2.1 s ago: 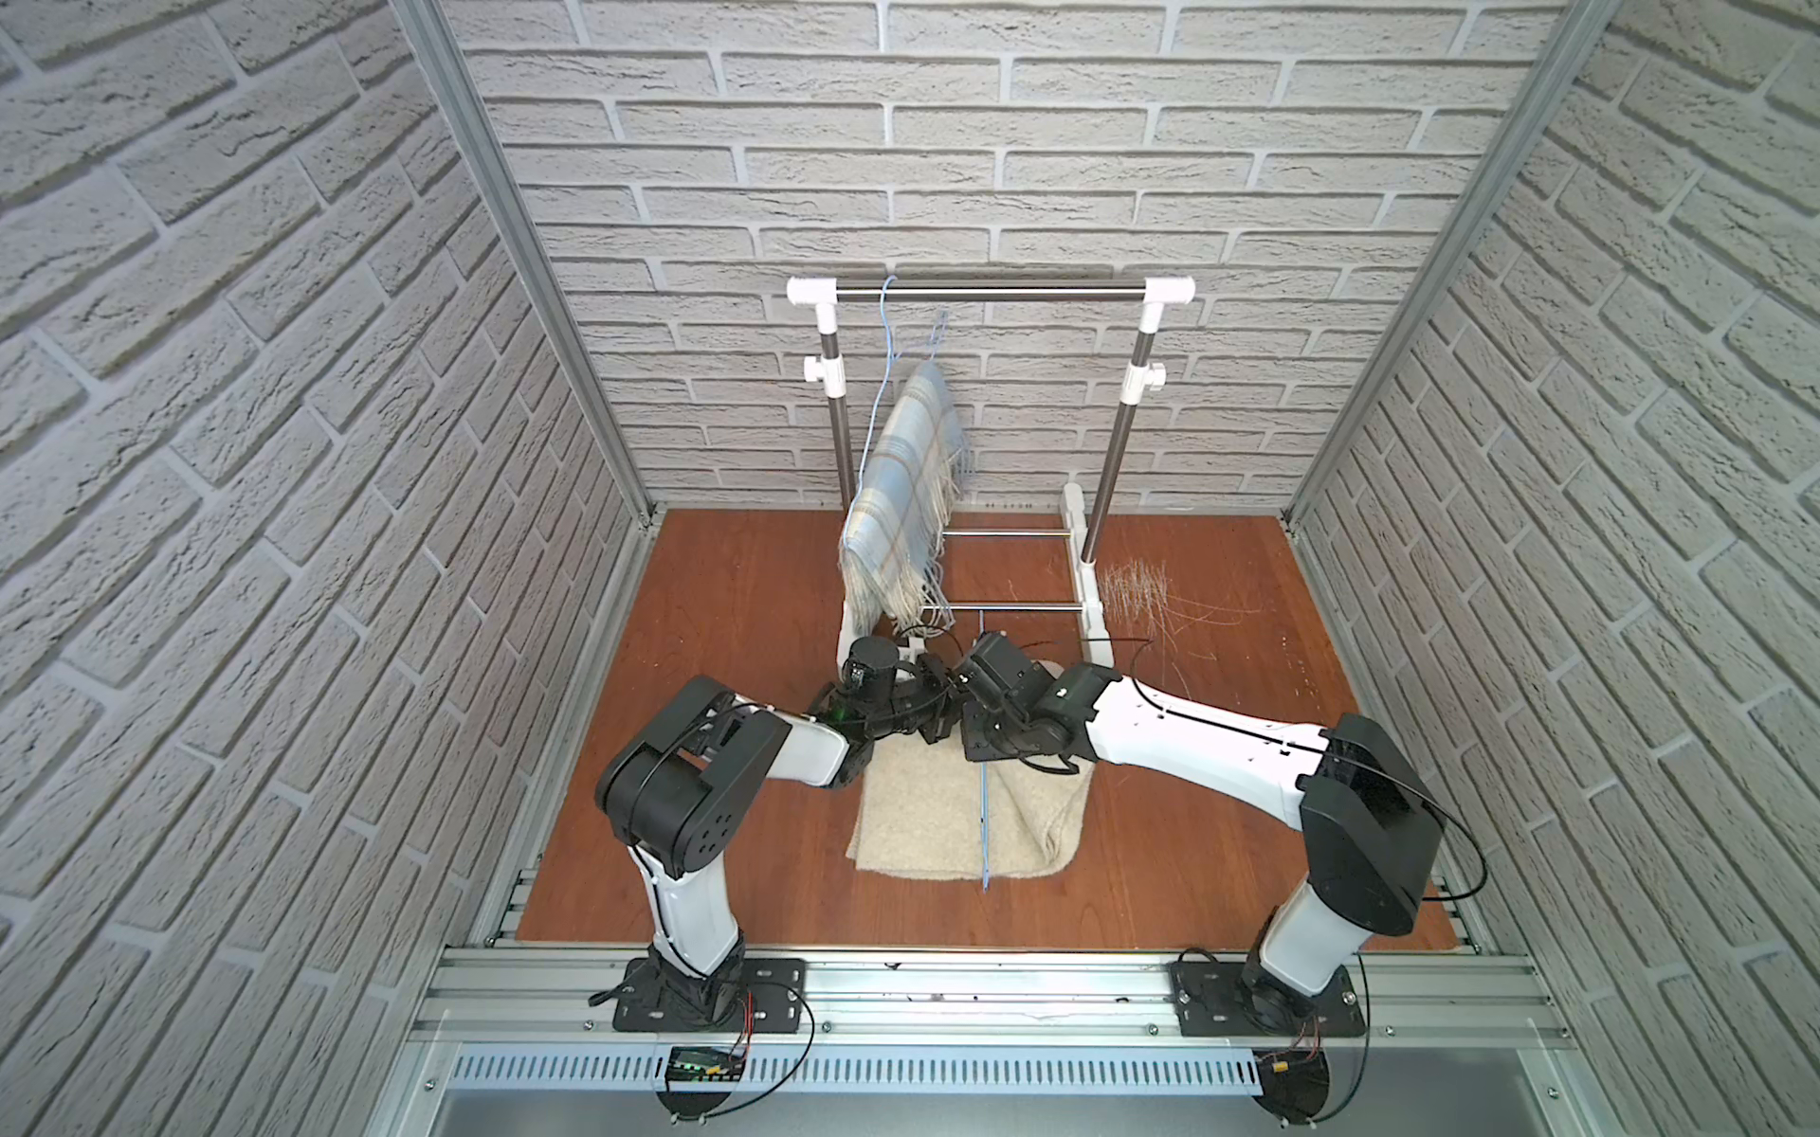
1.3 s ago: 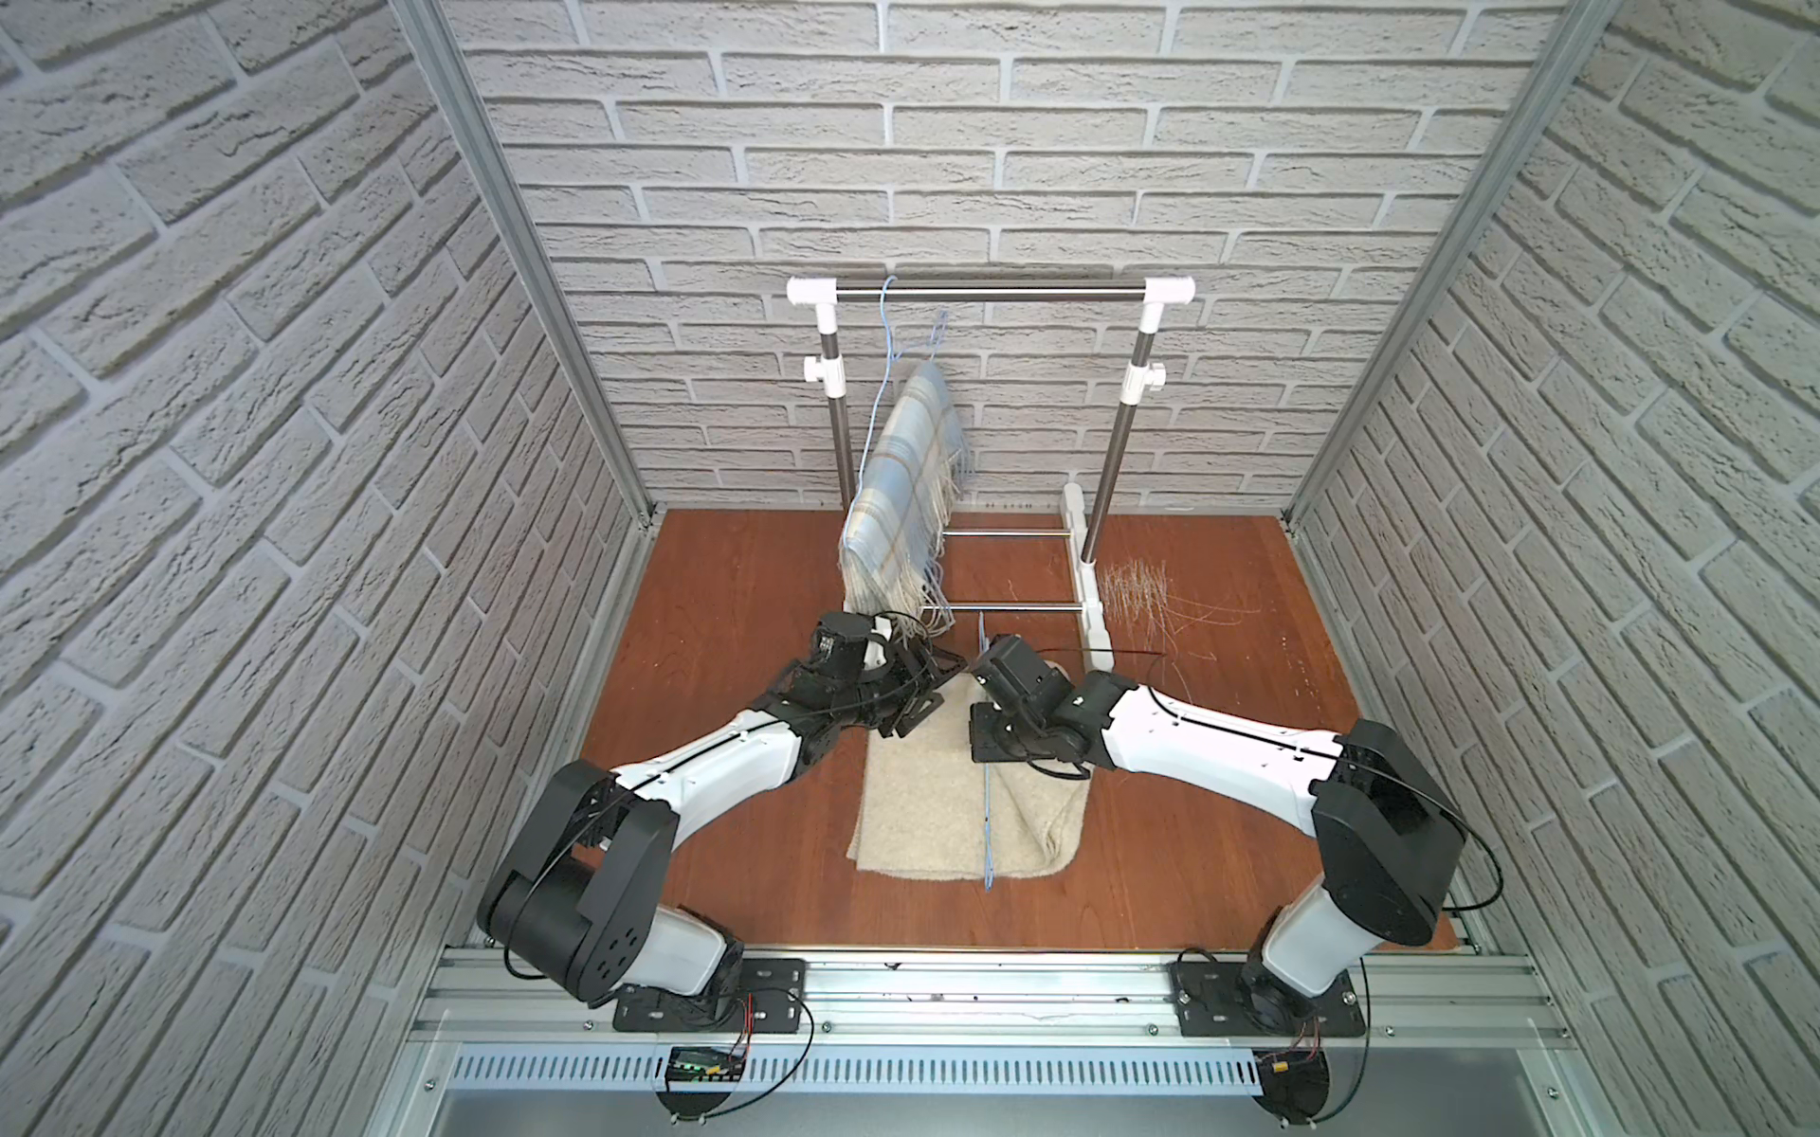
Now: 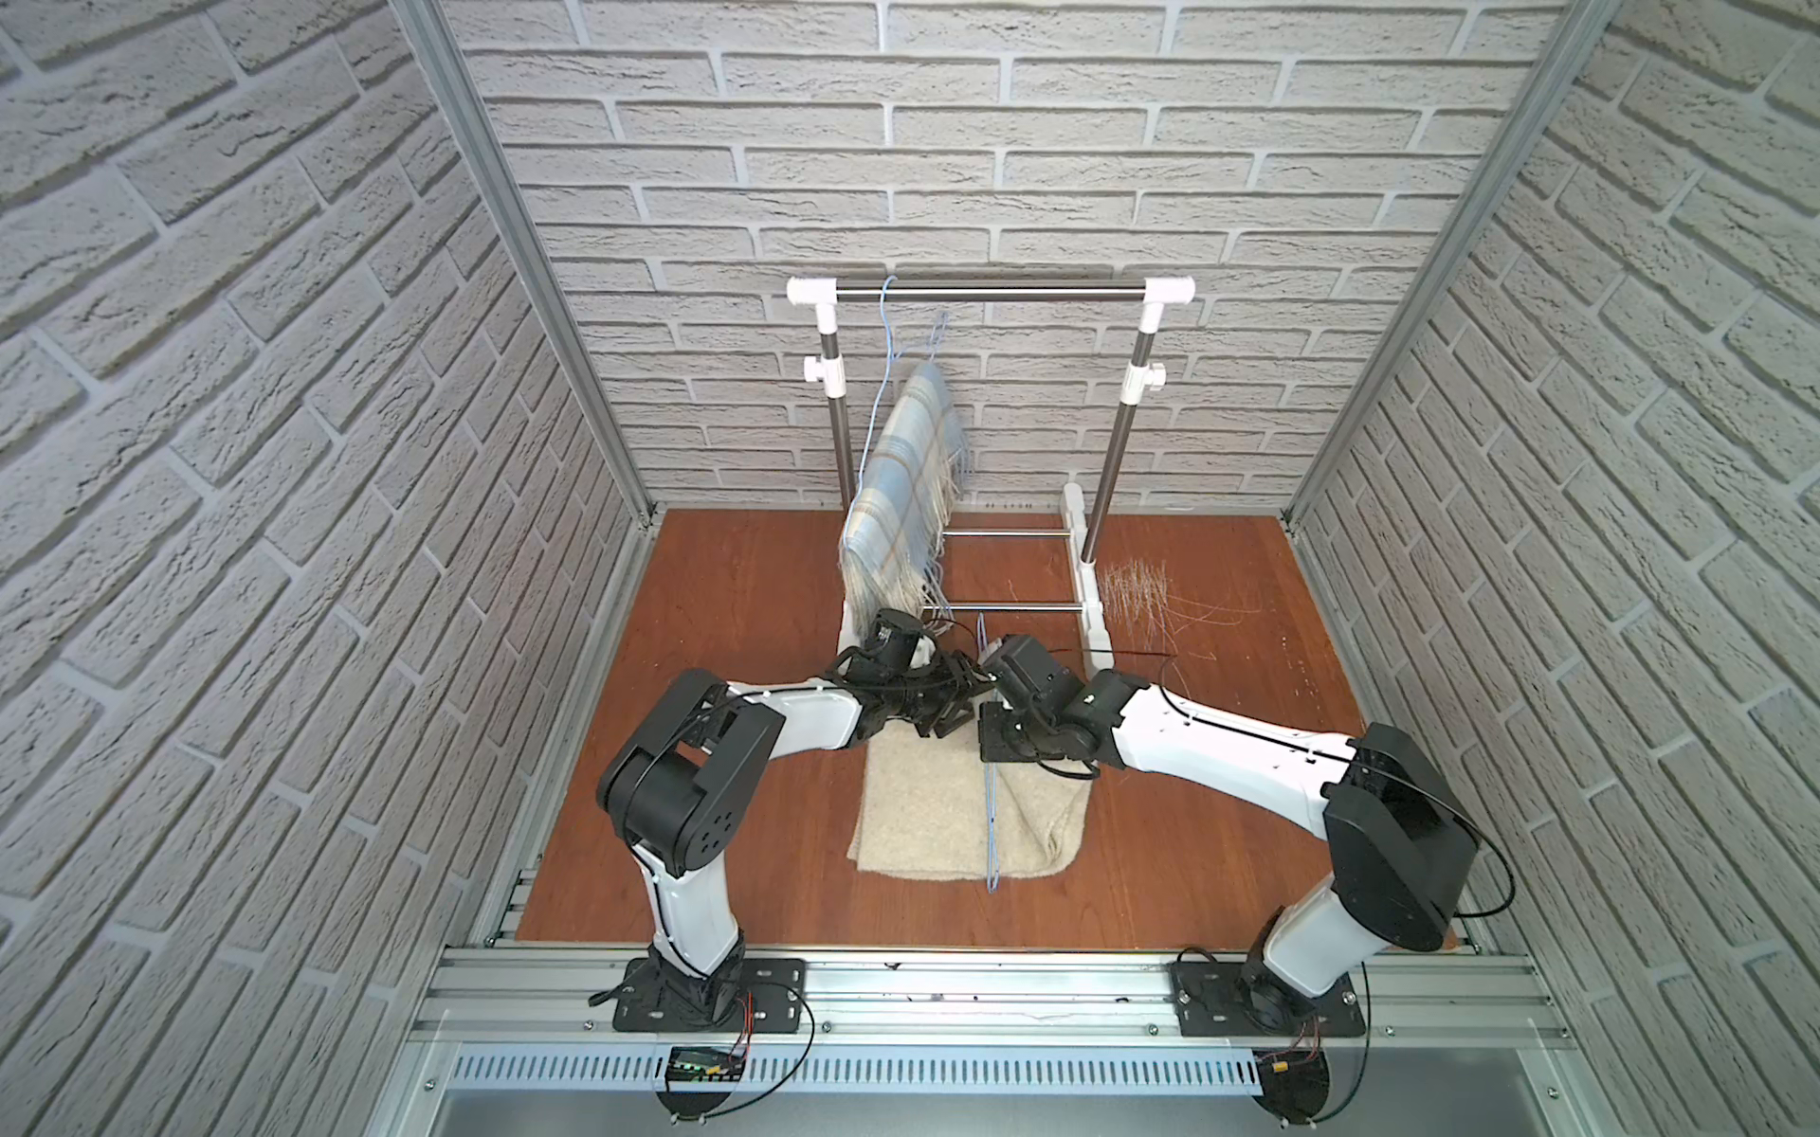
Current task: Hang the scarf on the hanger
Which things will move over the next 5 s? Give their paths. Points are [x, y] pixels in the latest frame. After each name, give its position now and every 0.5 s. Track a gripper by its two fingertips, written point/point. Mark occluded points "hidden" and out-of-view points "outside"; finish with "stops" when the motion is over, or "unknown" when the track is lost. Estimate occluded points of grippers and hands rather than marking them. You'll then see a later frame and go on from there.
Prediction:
light blue wire hanger: [990, 748] [993, 748] [995, 748] [996, 748] [1007, 751] [1018, 758] stops
robot's left gripper: [981, 705]/[999, 678] [959, 718]/[981, 683] [961, 716]/[983, 683] [978, 714]/[991, 696] [981, 698]/[982, 697] [902, 731]/[903, 731] [883, 685]/[912, 660] [954, 700]/[989, 674] [993, 702]/[1025, 696] [997, 747]/[1010, 746] [968, 778]/[968, 778]
robot's right gripper: [987, 738]/[991, 738] [994, 736]/[998, 736] [994, 736]/[998, 736] [994, 736]/[998, 736] [1000, 736]/[1004, 736] [1030, 756]/[1034, 756] stops

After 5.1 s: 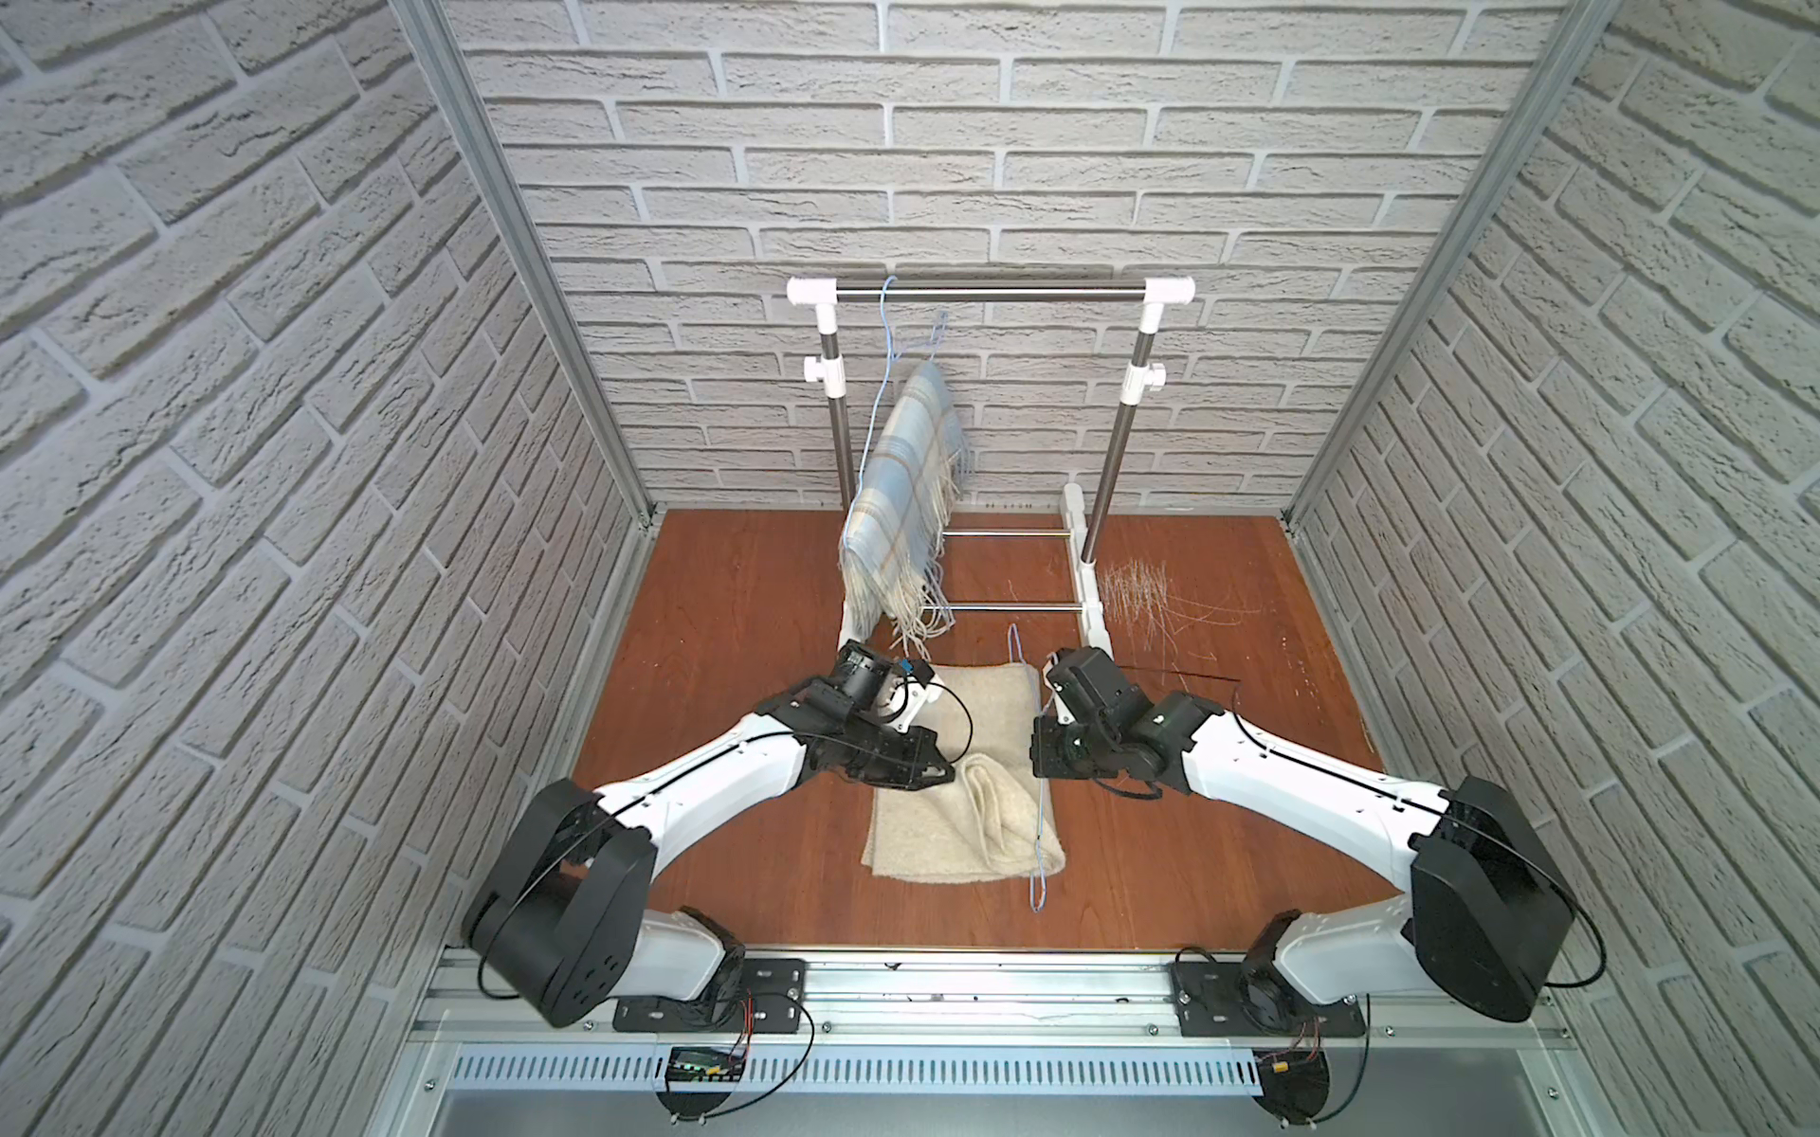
beige scarf: [964, 776] [985, 776] [1009, 771] [1029, 756] [1036, 715] [1035, 670] [1038, 677] stops
light blue wire hanger: [1032, 759] [1055, 754] [1072, 734] [1076, 708] [1071, 669] [1066, 622] [1068, 611] stops
robot's left gripper: [956, 770]/[956, 770] [936, 769]/[936, 769] [931, 791]/[931, 791] [921, 747]/[939, 749] [959, 701]/[976, 683] [973, 685]/[987, 660] [977, 683]/[992, 653] [992, 683]/[996, 658] [1001, 667]/[1001, 649] [997, 655]/[997, 654] [985, 664]/[985, 663]
robot's right gripper: [1033, 755]/[1037, 755] [1062, 757]/[1066, 757] [1066, 723]/[1070, 723] [1067, 698]/[1071, 697] [1061, 660]/[1065, 659] [1054, 618]/[1058, 618] [1059, 600]/[1063, 600] [1070, 589]/[1074, 589] stops

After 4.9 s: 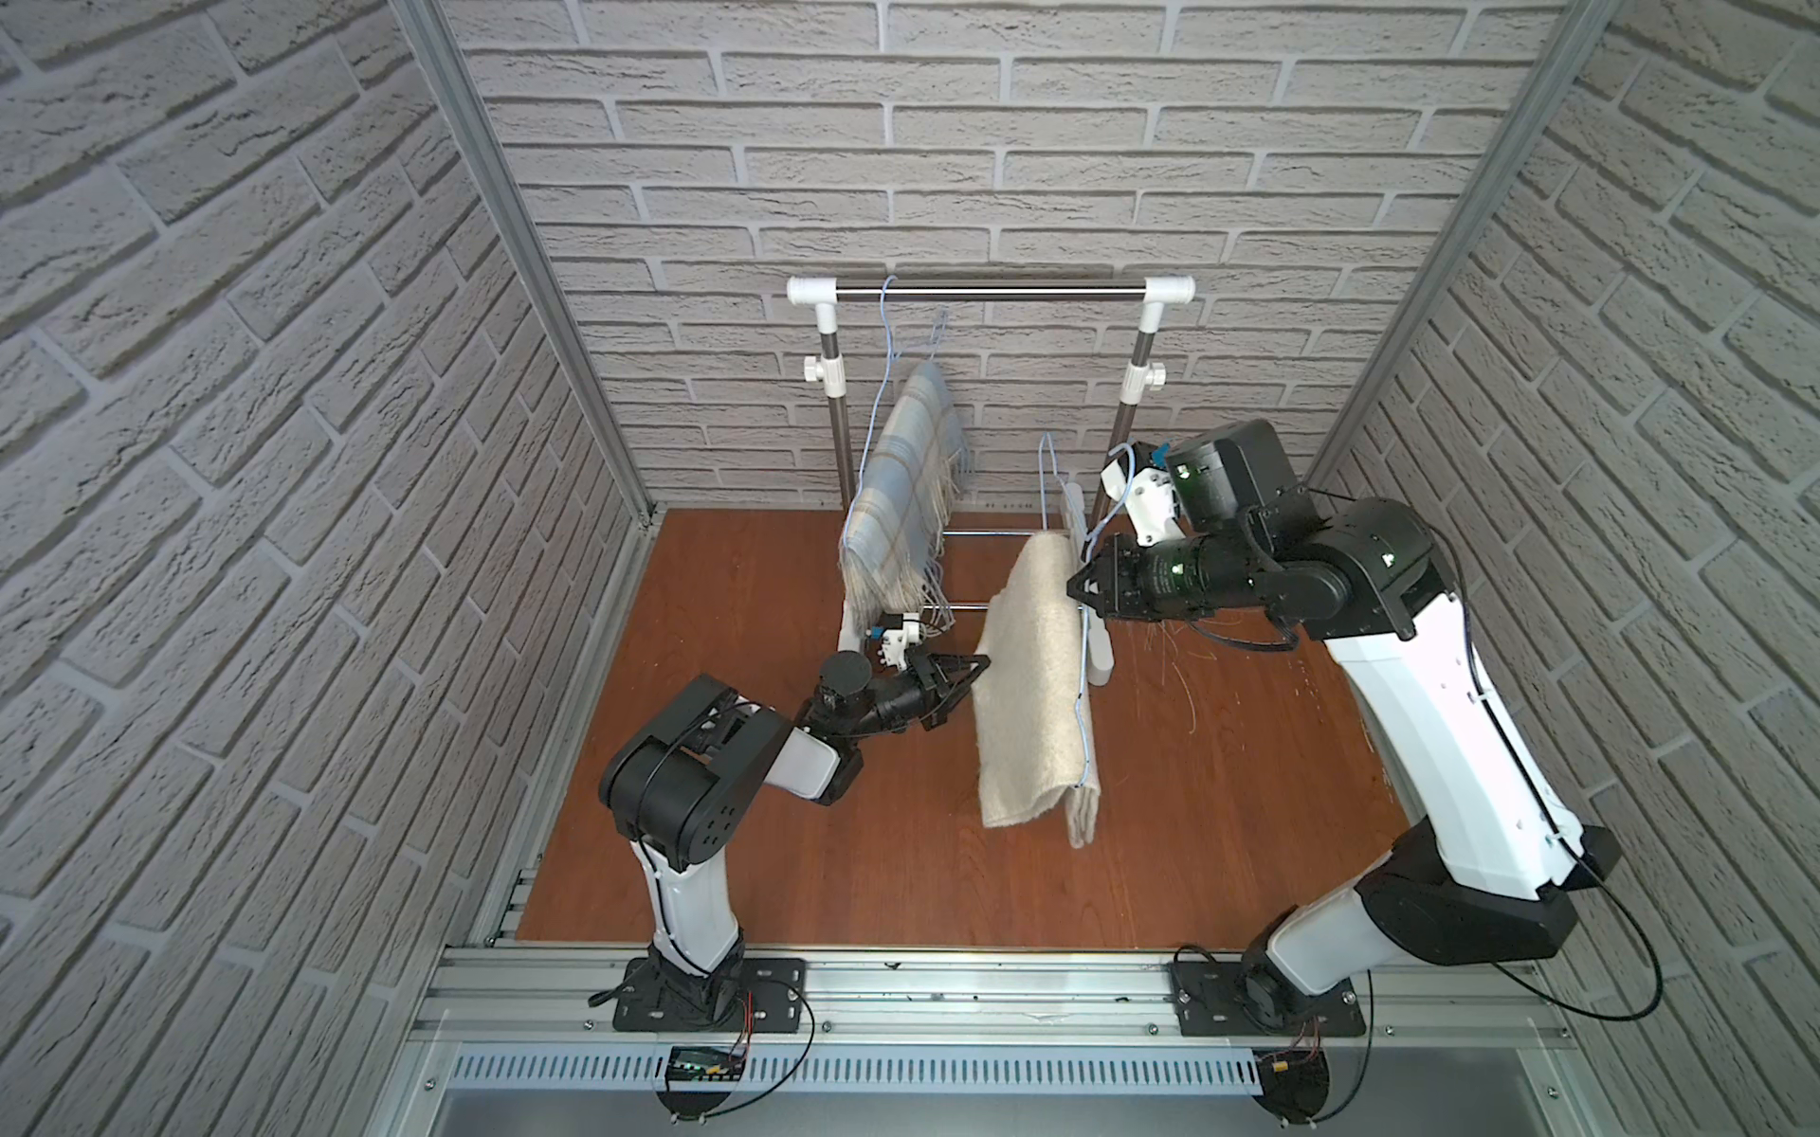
beige scarf: [1035, 688] [1041, 685] [1044, 688] [1043, 685] [1032, 680] [1027, 680] [1022, 667] [1014, 613] [1001, 529] [989, 510] [987, 508]
light blue wire hanger: [1075, 600] [1078, 597] [1072, 600] [1063, 600] [1052, 600] [1048, 597] [1043, 583] [1030, 518] [1020, 424] [1004, 417] [995, 416]
robot's left gripper: [984, 662]/[984, 662] [990, 673]/[990, 673] [960, 676]/[979, 640] [971, 612]/[1016, 594] [1023, 630]/[1057, 628] [1044, 645]/[1071, 644] [1062, 622]/[1064, 622] [1032, 551]/[1033, 551] [1031, 438]/[1032, 438] [1018, 430]/[1019, 430] [1012, 441]/[1013, 440]
robot's right gripper: [1072, 587]/[1076, 588] [1073, 582]/[1077, 582] [1065, 584]/[1069, 585] [1056, 585]/[1060, 585] [1043, 584]/[1048, 584] [1039, 582]/[1043, 582] [1039, 580]/[1044, 580] [1029, 528]/[1081, 529] [1097, 553]/[1142, 555] [1090, 546]/[1128, 552] [1083, 546]/[1119, 553]

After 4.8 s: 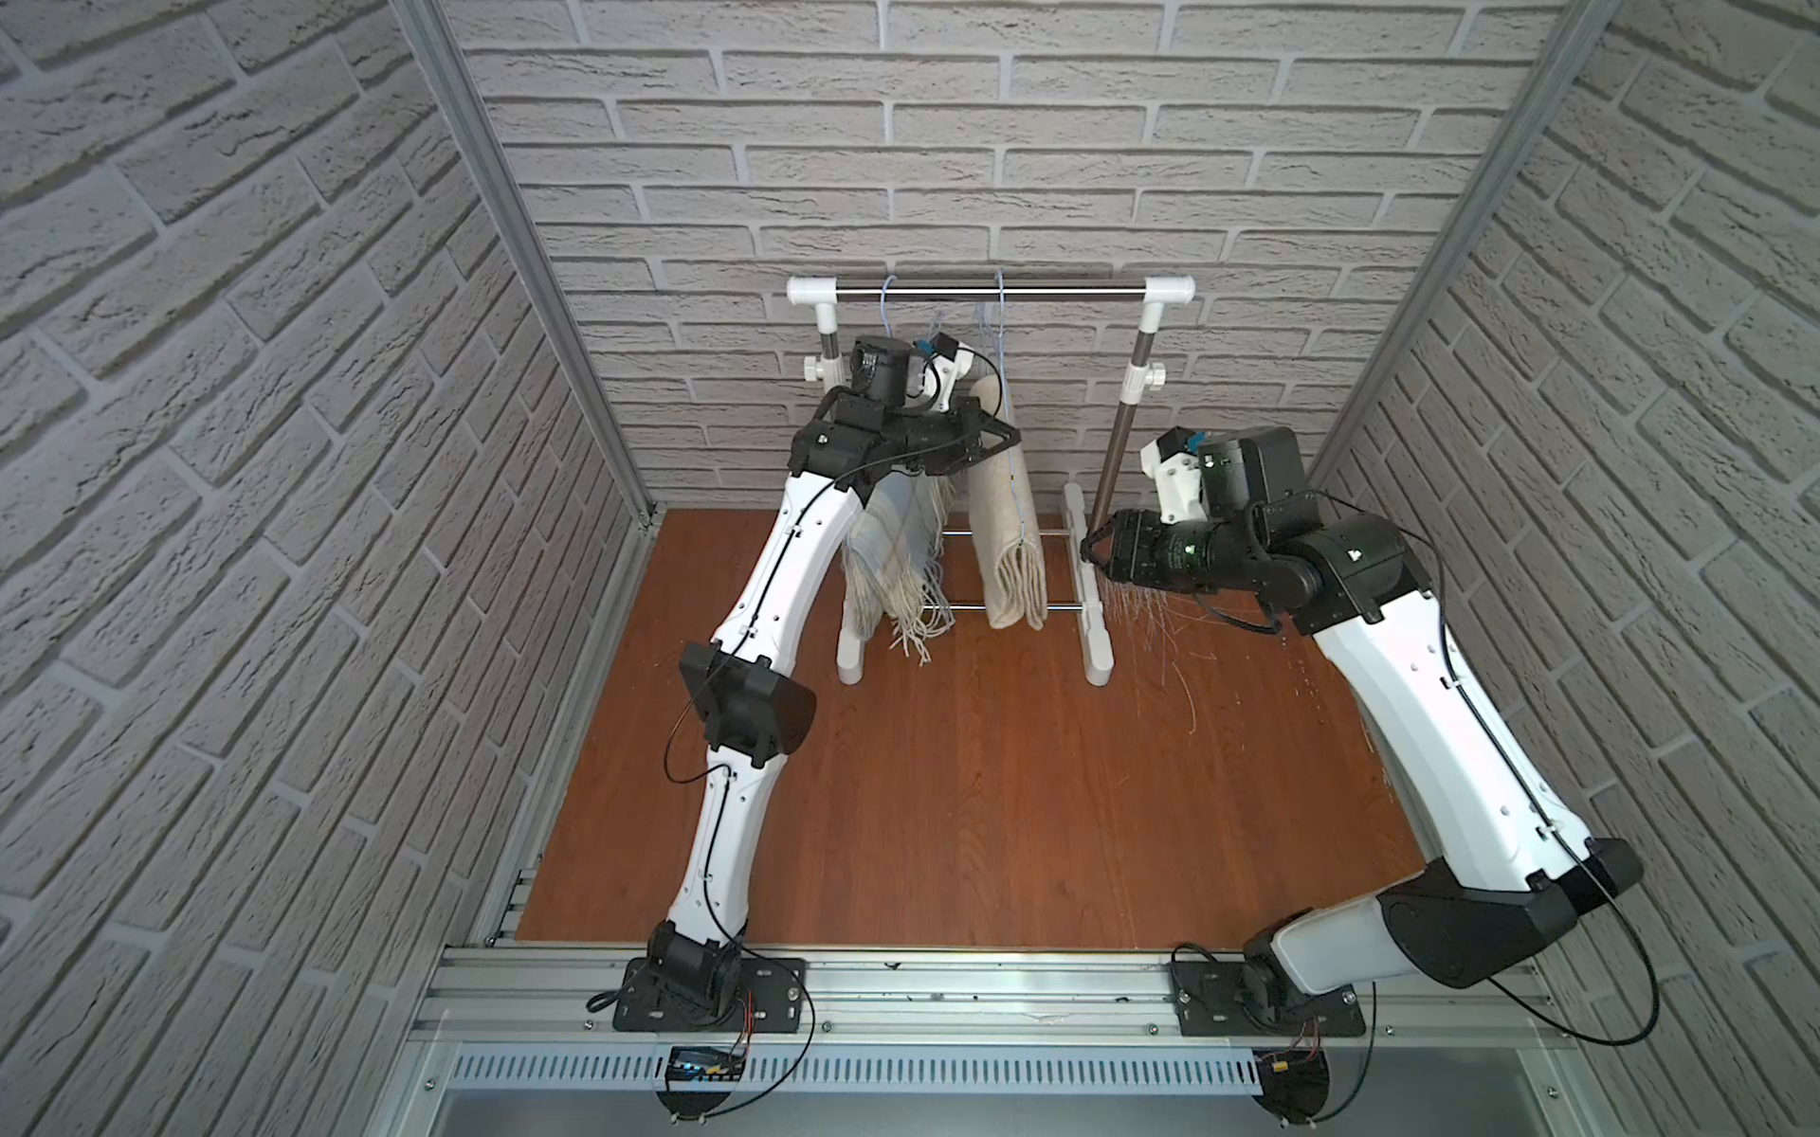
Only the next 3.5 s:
robot's left gripper: [1015, 435]/[1016, 434] [995, 441]/[1011, 435] [947, 455]/[996, 440] [784, 542]/[857, 536] [662, 689]/[734, 664] [670, 680]/[734, 658] [682, 671]/[747, 655] [684, 672]/[750, 657]
robot's right gripper: [1084, 547]/[1119, 554] [1084, 543]/[1120, 551] [1076, 520]/[1146, 530] [1107, 586]/[1180, 590] [1168, 631]/[1239, 645] [1217, 660]/[1287, 682] [1198, 659]/[1265, 675] [1165, 665]/[1229, 670]

